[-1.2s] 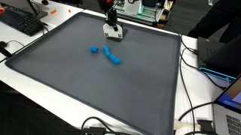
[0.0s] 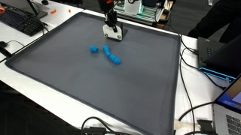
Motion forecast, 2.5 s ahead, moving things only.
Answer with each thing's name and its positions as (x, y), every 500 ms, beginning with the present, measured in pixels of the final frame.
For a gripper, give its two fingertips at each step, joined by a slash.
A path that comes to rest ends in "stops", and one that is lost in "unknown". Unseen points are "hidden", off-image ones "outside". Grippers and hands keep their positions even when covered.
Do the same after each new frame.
gripper: (116, 32)/(116, 32) (116, 32)/(116, 32) (119, 31)/(117, 35) (119, 25)/(116, 32) (118, 17)/(117, 24) (111, 2)/(114, 9)

